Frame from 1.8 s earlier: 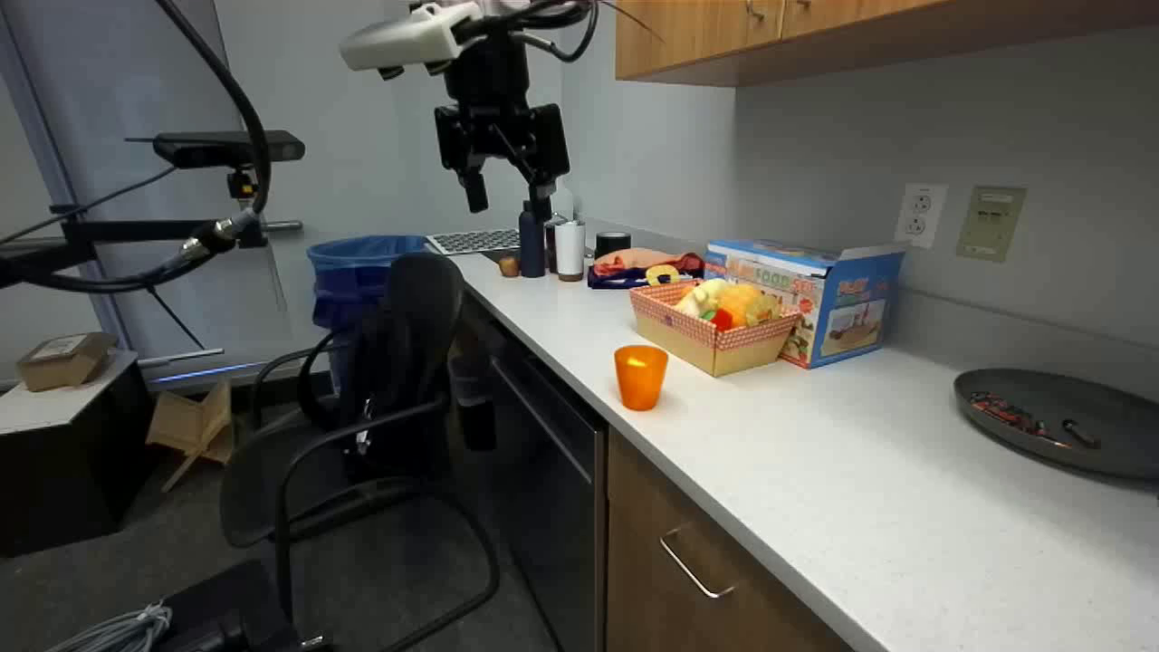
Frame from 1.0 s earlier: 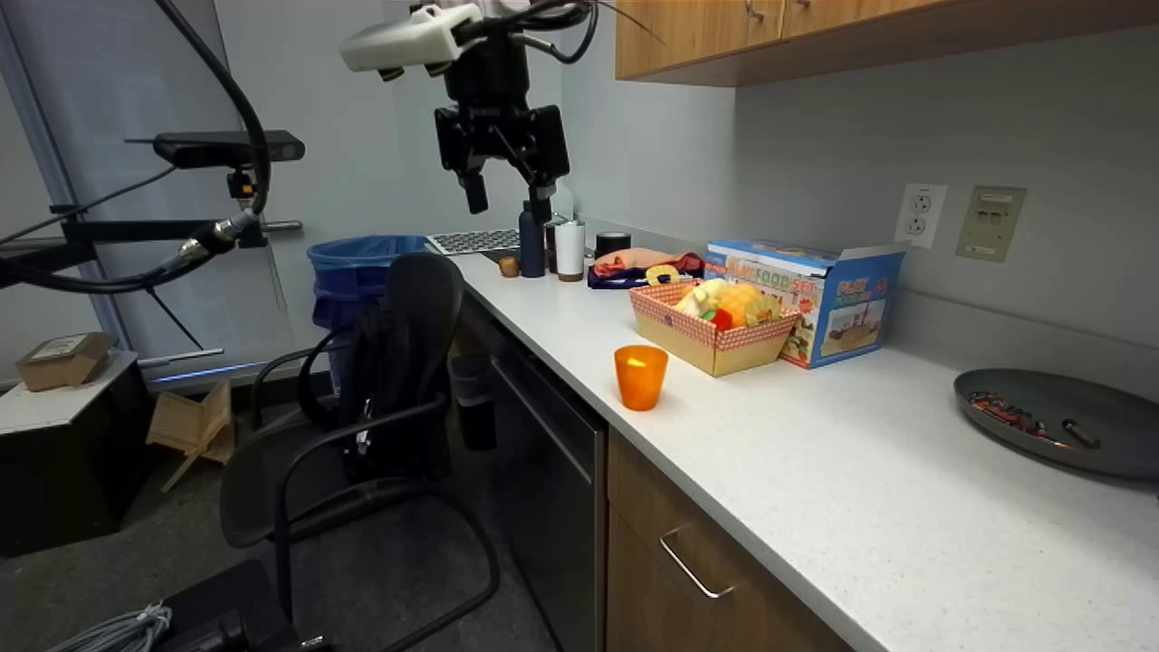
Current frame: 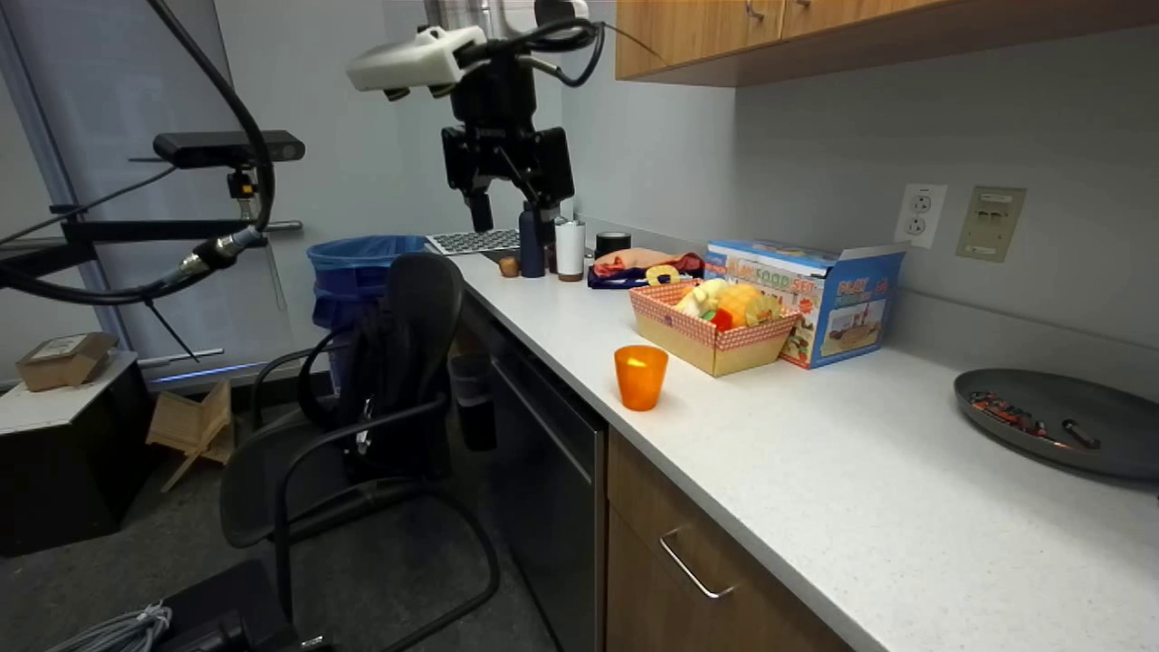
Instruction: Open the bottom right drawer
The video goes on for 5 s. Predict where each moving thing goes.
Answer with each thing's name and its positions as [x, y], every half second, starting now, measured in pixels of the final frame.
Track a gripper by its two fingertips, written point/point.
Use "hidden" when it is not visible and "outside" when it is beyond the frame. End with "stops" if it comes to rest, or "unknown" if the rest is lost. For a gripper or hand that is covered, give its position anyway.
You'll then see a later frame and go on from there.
gripper: [548, 243]/[491, 232] [570, 335]/[520, 312] [595, 393]/[563, 357] [594, 393]/[563, 357] [588, 467]/[571, 415] [607, 553]/[604, 483] [643, 586]/[646, 508] [637, 593]/[641, 515] [632, 637]/[637, 557] [654, 626]/[660, 550] [672, 646]/[678, 568]

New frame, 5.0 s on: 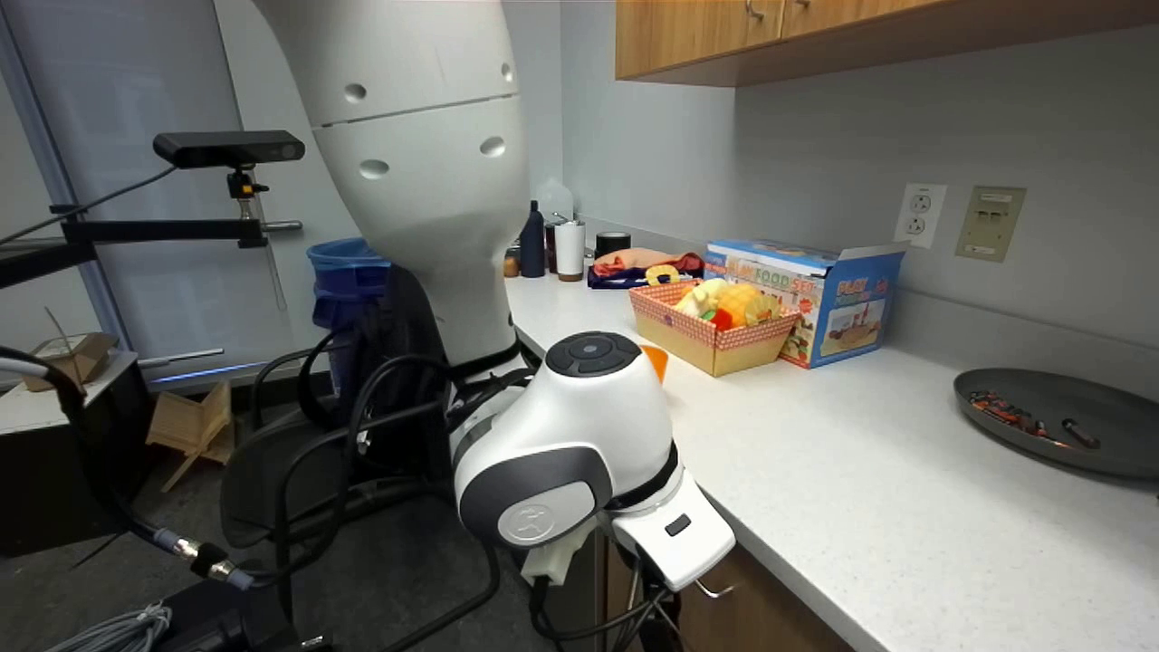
wooden drawer with metal handle: [703, 567] [703, 567] [701, 567] [699, 568] [694, 569] [682, 570] [671, 570] stops
gripper: [672, 646]/[678, 568] [682, 639]/[690, 563] [685, 649]/[695, 572] [680, 650]/[694, 574] outside/[667, 590] outside/[612, 613] outside/[585, 576] [560, 627]/[559, 554] [588, 638]/[578, 562] [587, 641]/[577, 565] [601, 617]/[587, 545]

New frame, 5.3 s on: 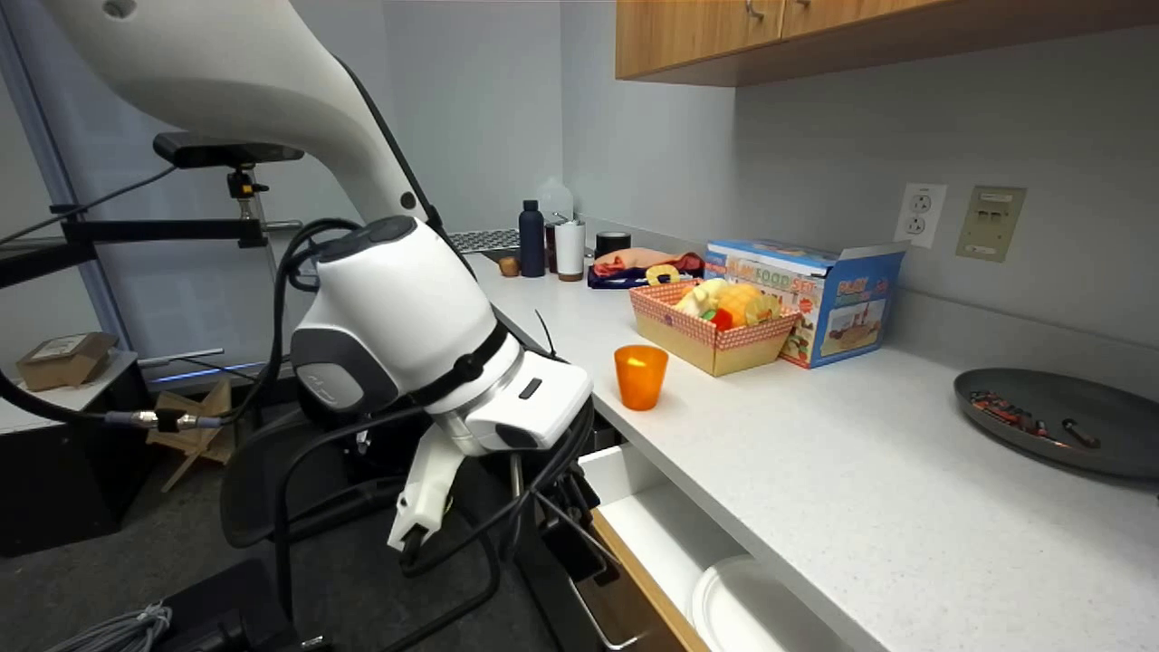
wooden drawer with metal handle: [665, 570] [665, 570] [665, 570] [664, 570] [658, 571] [647, 573] [633, 574] [623, 575] [615, 576] stops
gripper: [608, 575]/[591, 509] [643, 468]/[618, 416] [663, 466]/[634, 418] [658, 533]/[632, 479] [652, 582]/[627, 521] [645, 615]/[621, 548] outside/[581, 586] outside/[555, 592] outside/[518, 610] [574, 605]/[547, 544] [582, 509]/[557, 456]

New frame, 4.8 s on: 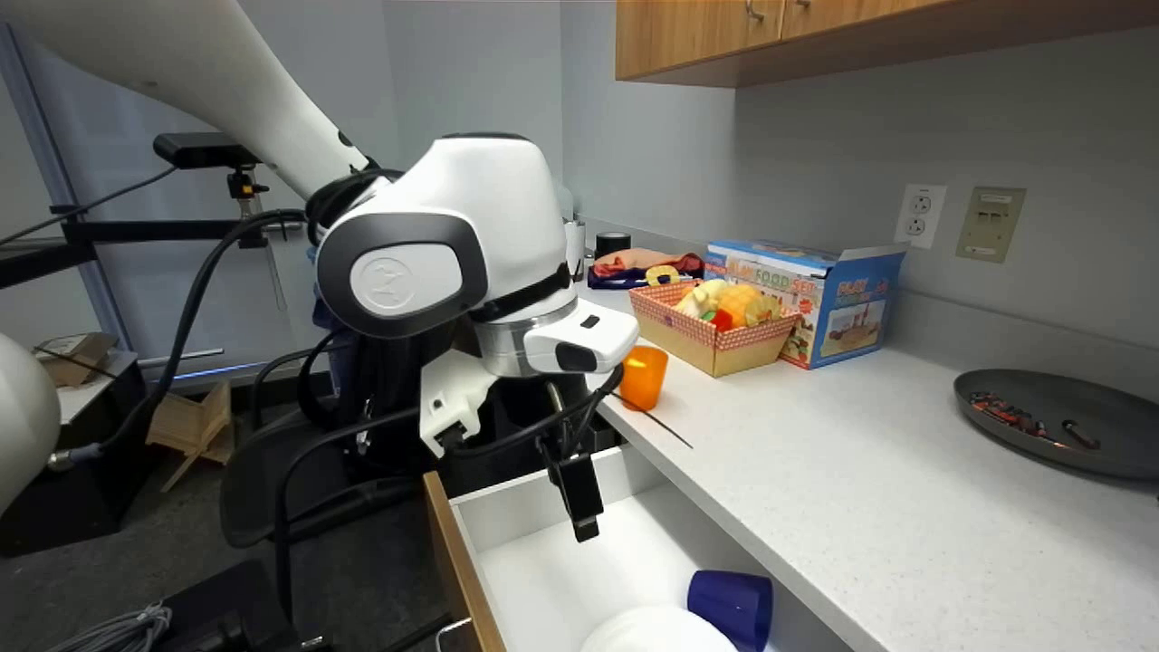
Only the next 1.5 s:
gripper: [585, 538]/[559, 484] [580, 480]/[557, 426] [588, 462]/[565, 408] [588, 462]/[565, 408]

